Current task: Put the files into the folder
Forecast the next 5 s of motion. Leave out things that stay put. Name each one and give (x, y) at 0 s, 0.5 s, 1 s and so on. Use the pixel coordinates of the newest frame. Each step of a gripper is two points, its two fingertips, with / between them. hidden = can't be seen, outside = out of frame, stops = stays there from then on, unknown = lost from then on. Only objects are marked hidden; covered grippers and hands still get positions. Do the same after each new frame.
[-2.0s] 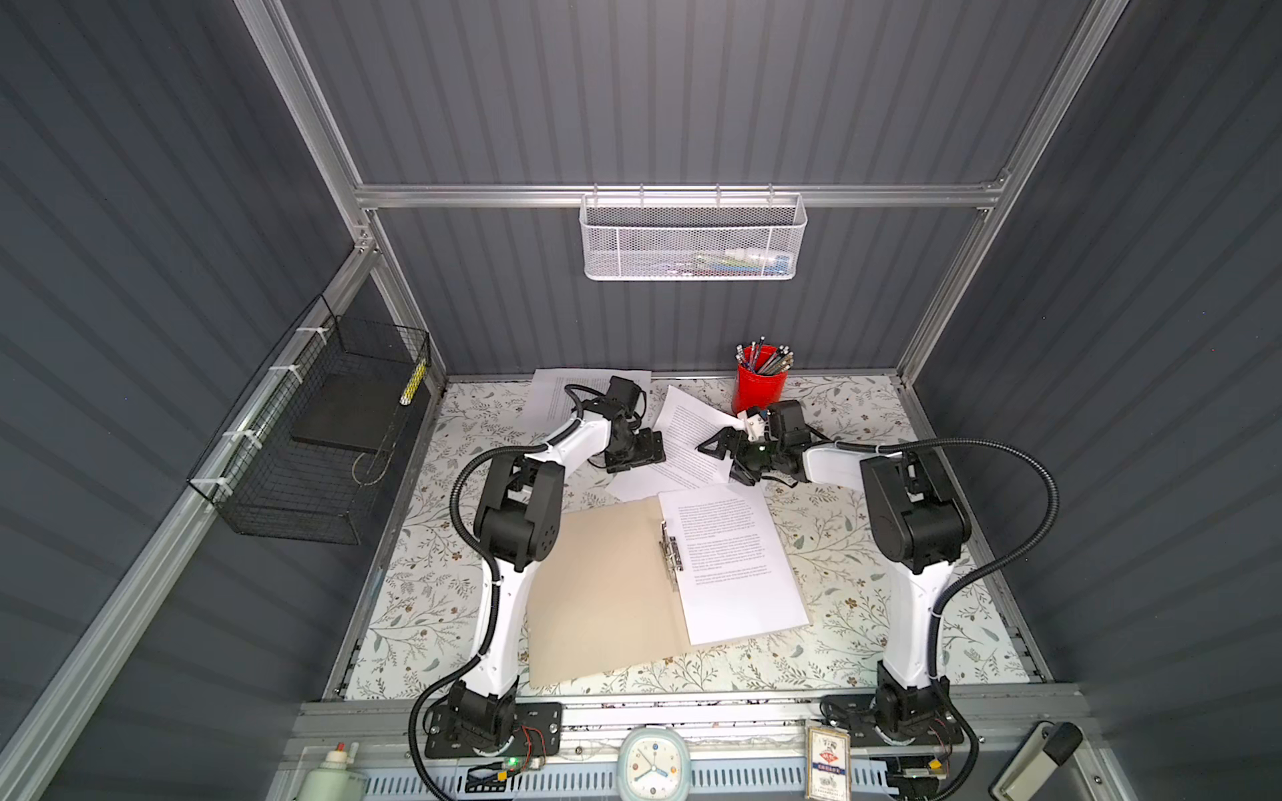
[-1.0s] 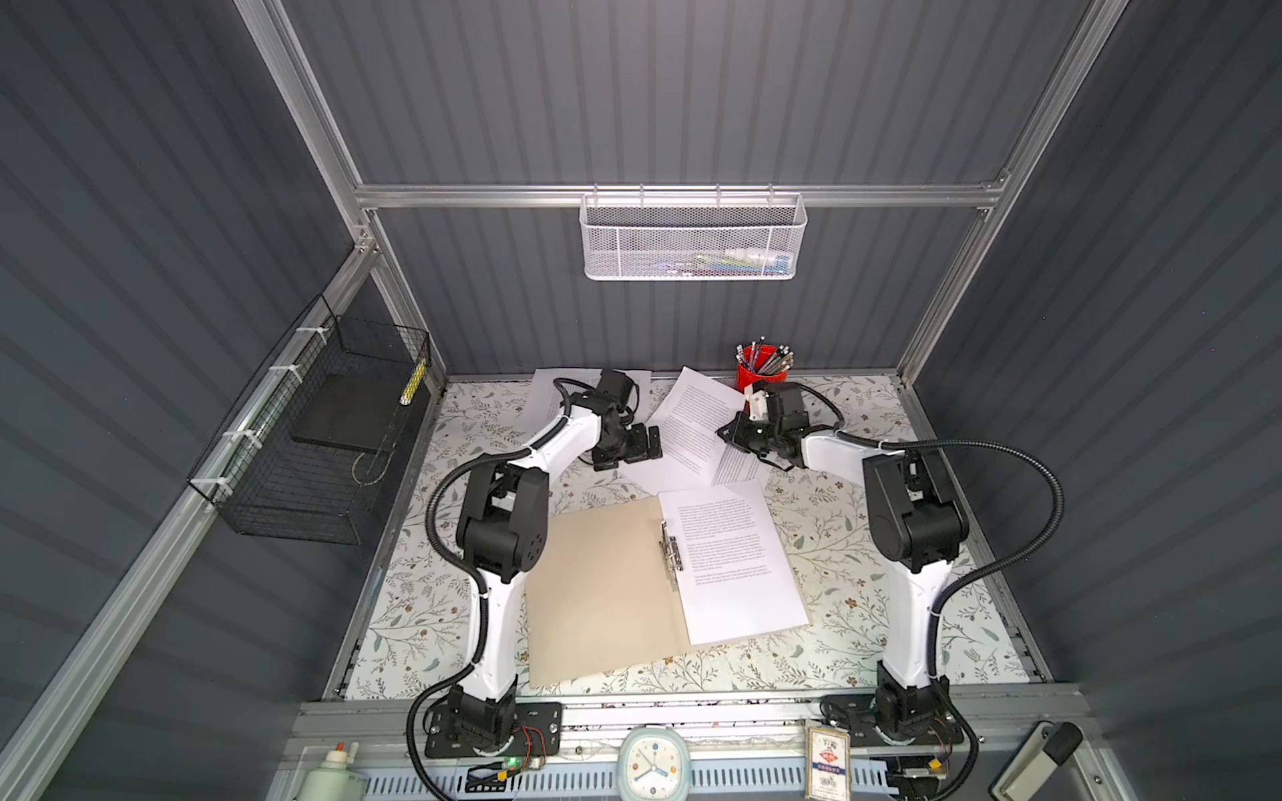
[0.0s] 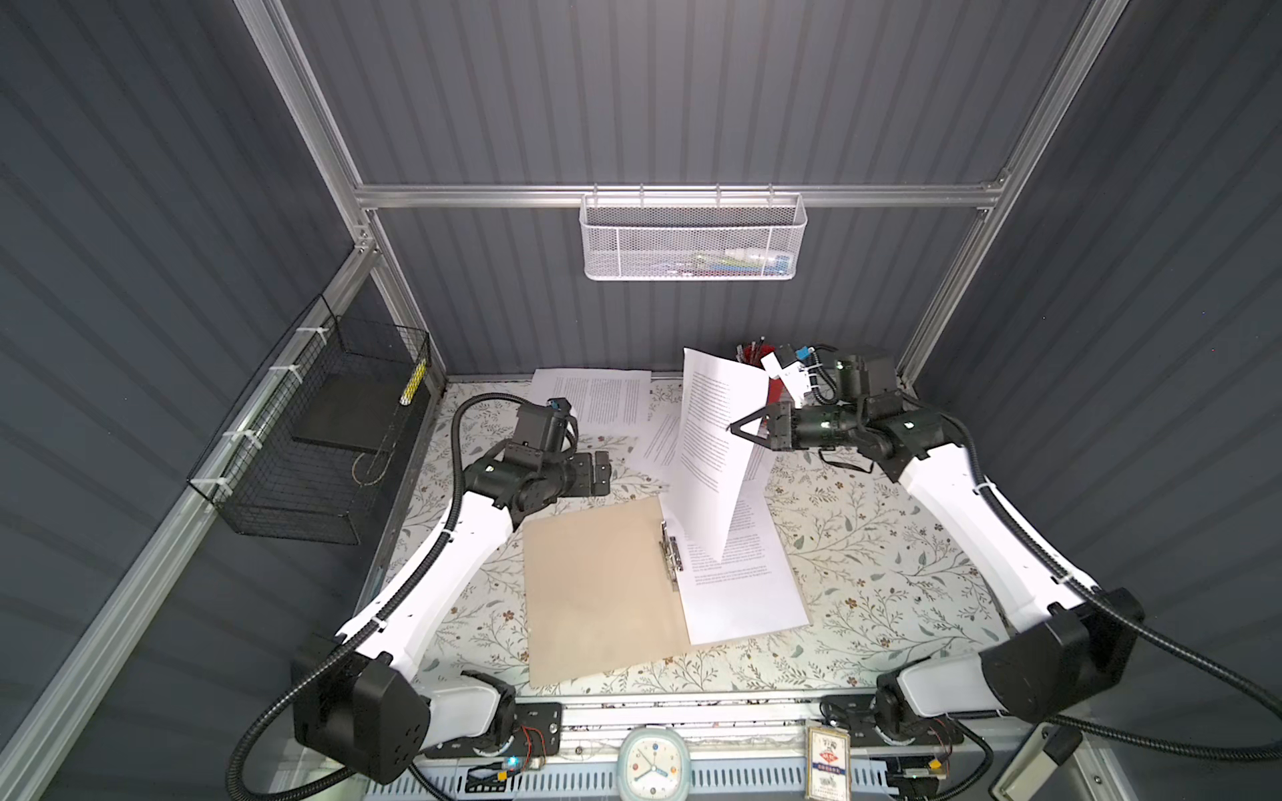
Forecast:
printed paper sheet: (715, 447) (739, 541) (755, 545) (739, 549) (729, 555) stops
robot's left gripper: (558, 470)/(609, 469) (567, 472)/(616, 473) (570, 474)/(619, 476) (568, 498)/(616, 499) stops
robot's right gripper: (731, 426)/(731, 426) (778, 506)/(778, 506) (777, 505)/(777, 505) (752, 506)/(752, 506) (750, 514)/(750, 514) stops

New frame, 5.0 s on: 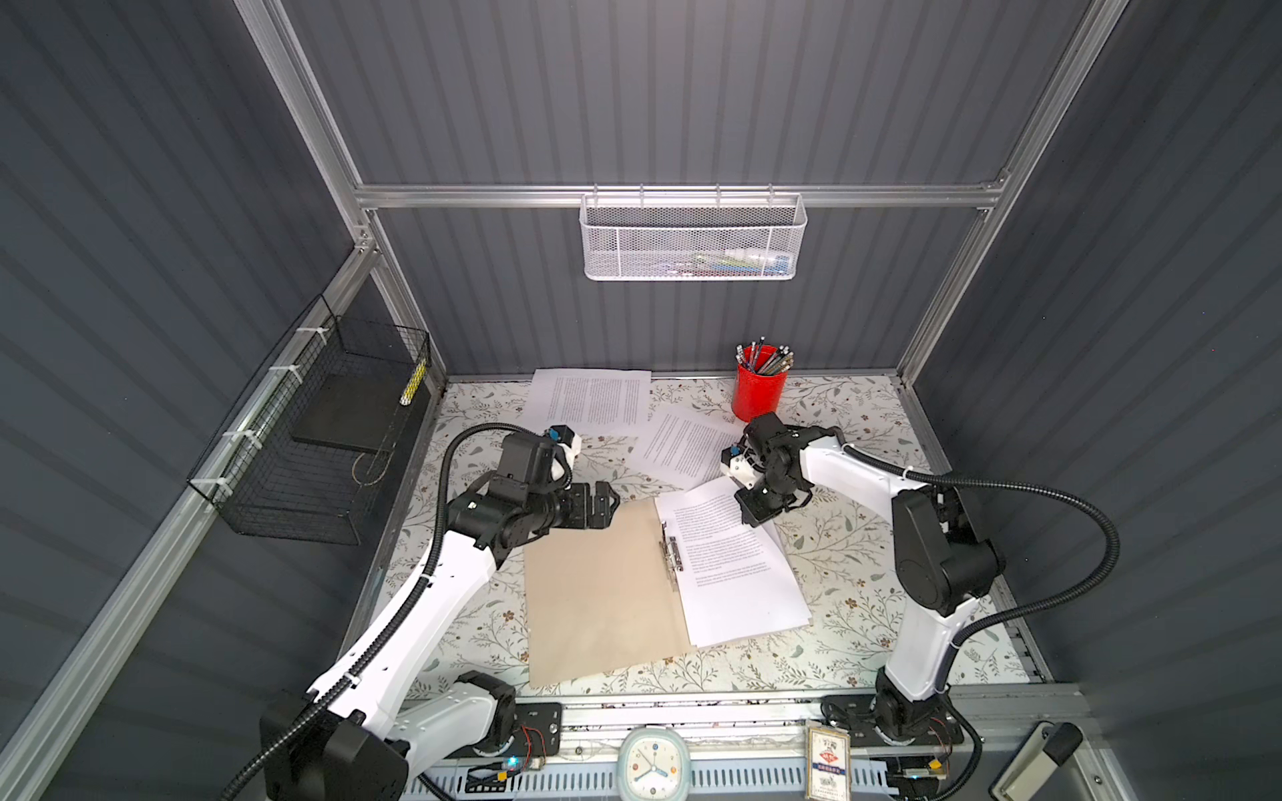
printed paper sheet: (703, 451) (703, 451) (703, 451) (703, 451) (703, 451) (703, 451) (708, 452) (725, 454) (732, 455) (740, 454) (749, 453)
robot's left gripper: (569, 498)/(617, 500) (570, 499)/(618, 500) (570, 499)/(618, 500) (569, 498)/(617, 500) (578, 491)/(624, 489) (622, 470)/(661, 459) (641, 459)/(676, 448) (658, 461)/(693, 452) (667, 462)/(702, 454) stops
robot's right gripper: (743, 520)/(743, 520) (746, 521)/(746, 521) (737, 526)/(754, 520) (737, 512)/(776, 497) (780, 452)/(823, 458) (773, 441)/(805, 461) (768, 429)/(795, 451) (763, 423)/(787, 446) (758, 431)/(779, 456) (776, 439)/(785, 455) (785, 451)/(785, 451)

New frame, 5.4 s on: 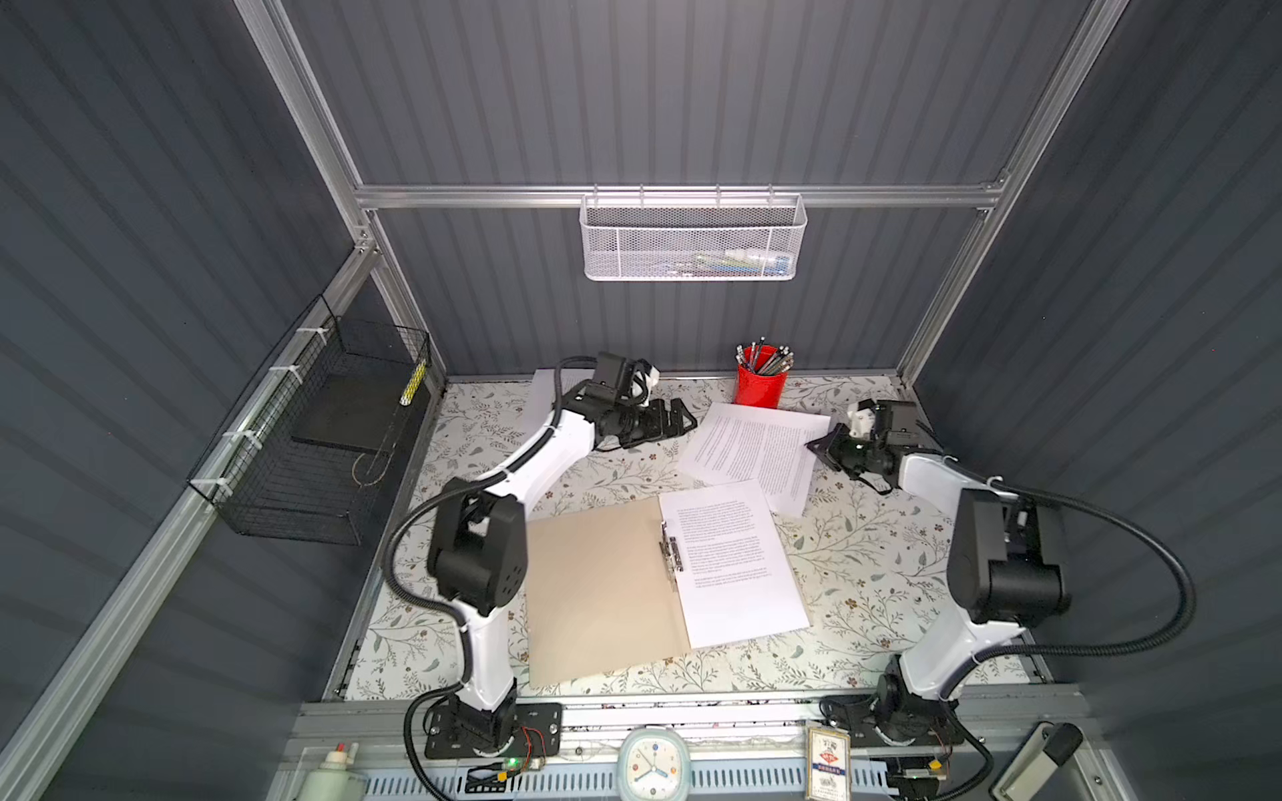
printed paper sheet: (755, 453) (811, 457) (811, 440) (778, 449) (752, 496) (735, 530) (733, 542) (732, 553) stops
robot's left gripper: (658, 434)/(695, 424) (597, 451)/(644, 448) (573, 478)/(623, 482) (571, 478)/(621, 483) (579, 480)/(627, 486) (582, 490)/(629, 496) (583, 510)/(629, 516) stops
robot's right gripper: (807, 446)/(807, 446) (859, 453)/(859, 453) (829, 429)/(829, 429) (788, 383)/(788, 383) (811, 517)/(811, 517) (796, 552)/(796, 552) (789, 580)/(789, 580) (784, 597)/(784, 597) (776, 597)/(776, 597) stops

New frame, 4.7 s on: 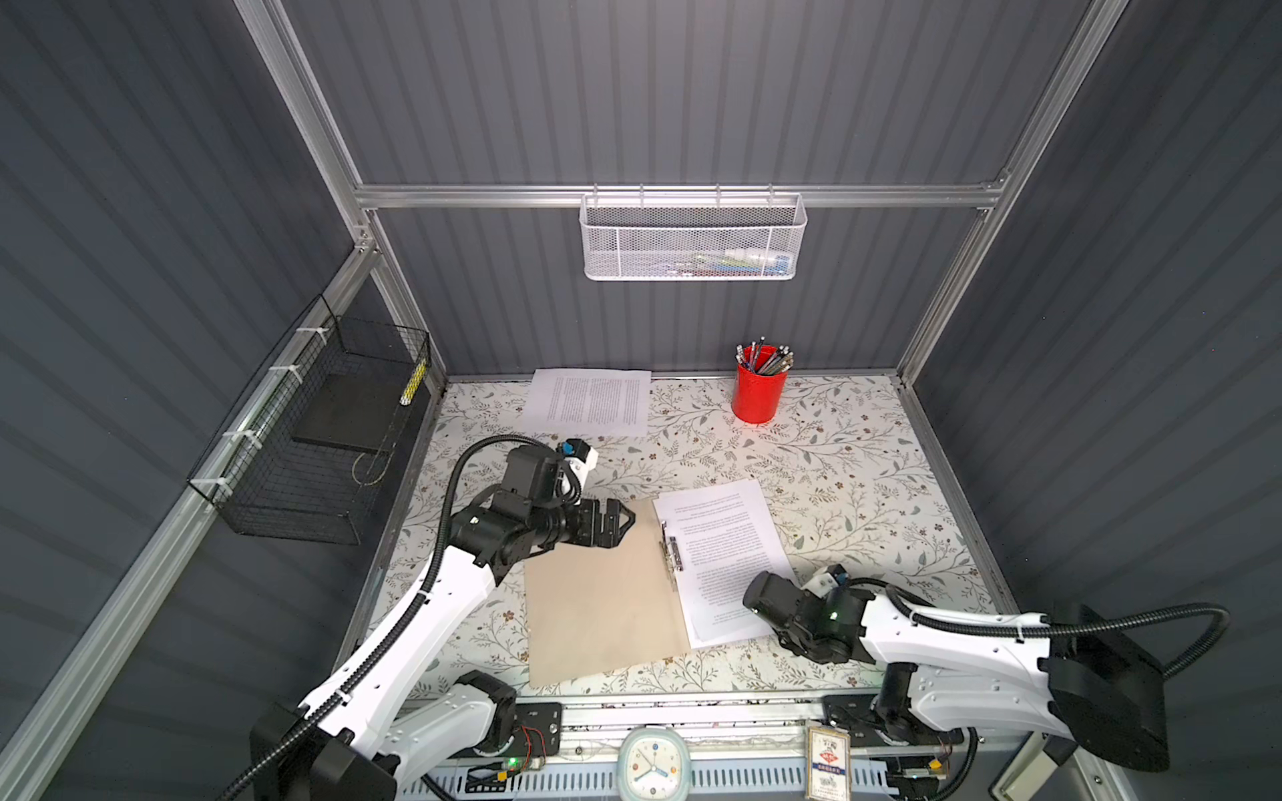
printed paper sheet: (589, 403) (589, 403) (589, 403) (589, 403) (589, 403) (589, 403) (589, 403) (588, 399) (602, 407) (630, 429) (665, 462)
robot's left gripper: (587, 512)/(632, 518) (587, 511)/(632, 518) (587, 512)/(632, 518) (587, 512)/(632, 518) (585, 514)/(630, 519) (588, 509)/(634, 508) (596, 439)/(638, 428) (589, 416)/(625, 407) (593, 411)/(627, 402) (641, 447)/(676, 439) (659, 440)/(697, 432)
robot's right gripper: (773, 605)/(773, 605) (769, 605)/(770, 606) (761, 599)/(772, 613) (744, 582)/(776, 624) (742, 576)/(775, 617) (746, 566)/(782, 603) (745, 508)/(782, 528) (738, 508)/(772, 521) (733, 505)/(766, 518) (744, 493)/(776, 509) (741, 476)/(775, 493)

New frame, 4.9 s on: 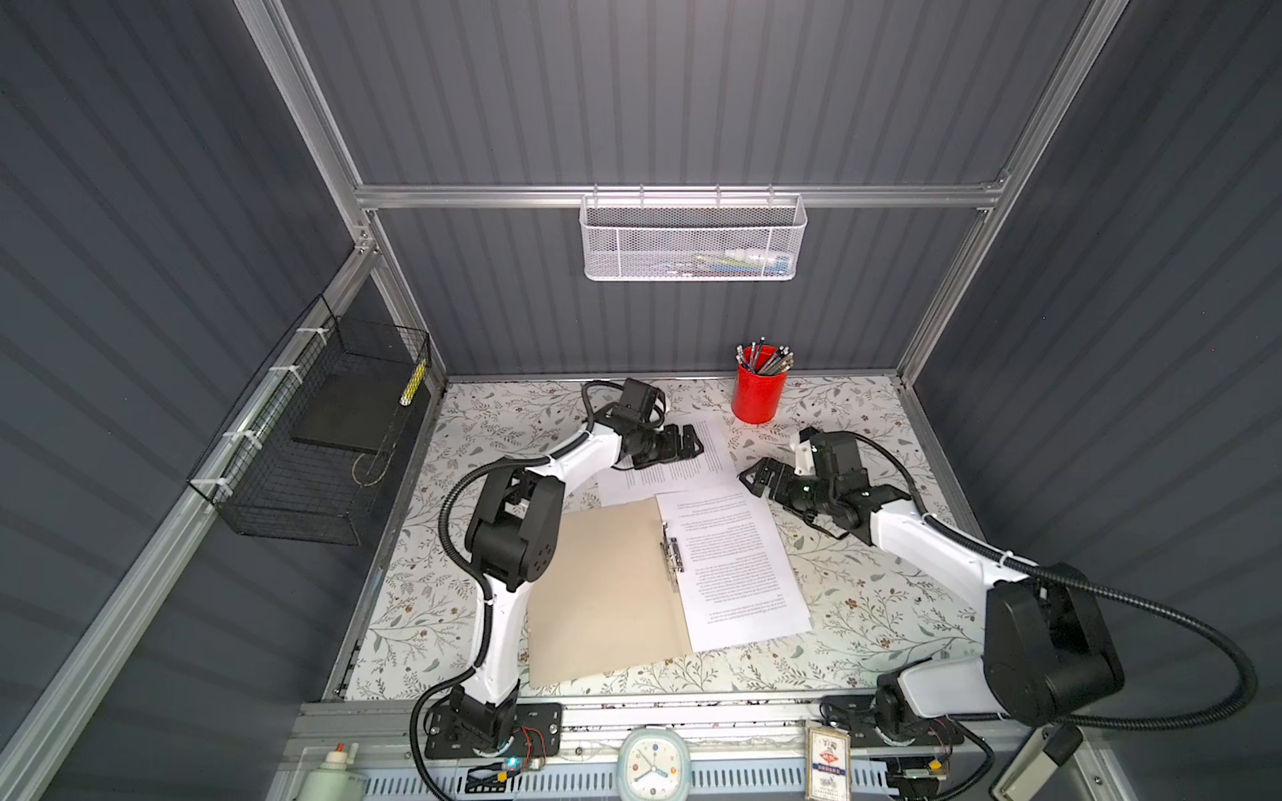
printed paper sheet: (665, 463) (663, 459) (661, 459) (653, 455) (643, 451) (640, 447) (640, 444) (644, 443) stops
robot's left gripper: (664, 457)/(700, 449) (621, 425)/(659, 415) (612, 458)/(650, 448) (573, 456)/(606, 435) (583, 455)/(615, 433) (593, 457)/(624, 435) (595, 458)/(626, 434) (595, 458)/(624, 432) (603, 459)/(631, 432) (608, 471)/(635, 442) (615, 484)/(642, 453)
robot's right gripper: (742, 476)/(775, 493) (728, 460)/(765, 476) (718, 458)/(754, 472) (707, 451)/(741, 464) (687, 454)/(720, 466) (677, 453)/(707, 468) (659, 439)/(685, 460) (656, 426)/(676, 454) (661, 431)/(677, 460) (665, 433)/(675, 451) (671, 453)/(671, 453)

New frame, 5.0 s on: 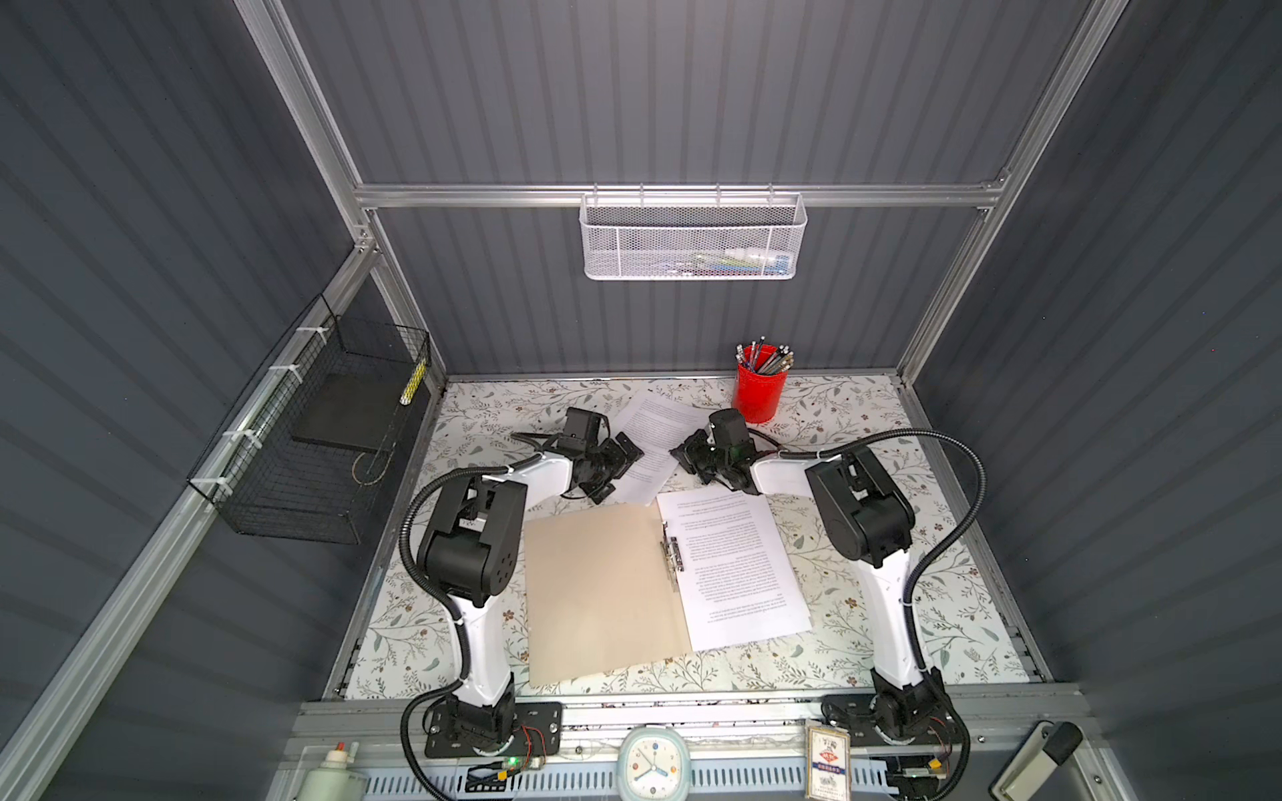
printed paper sheet: (653, 447) (659, 431) (707, 491) (755, 551) (744, 555) (733, 559) stops
robot's left gripper: (615, 484)/(642, 453) (579, 458)/(618, 435) (556, 494)/(604, 485) (559, 506)/(606, 501) (559, 507)/(606, 502) (563, 518)/(609, 513) (563, 518)/(609, 513) (563, 518)/(610, 514) (564, 519)/(610, 514) (564, 519)/(610, 514) (580, 528)/(624, 522)
robot's right gripper: (671, 453)/(671, 453) (669, 409)/(669, 409) (757, 483)/(757, 483) (785, 529)/(785, 529) (763, 526)/(763, 526) (753, 536)/(753, 536) (756, 538)/(756, 538) (757, 543)/(757, 543) (755, 543)/(756, 543) (746, 542)/(758, 542) (752, 530)/(795, 534)

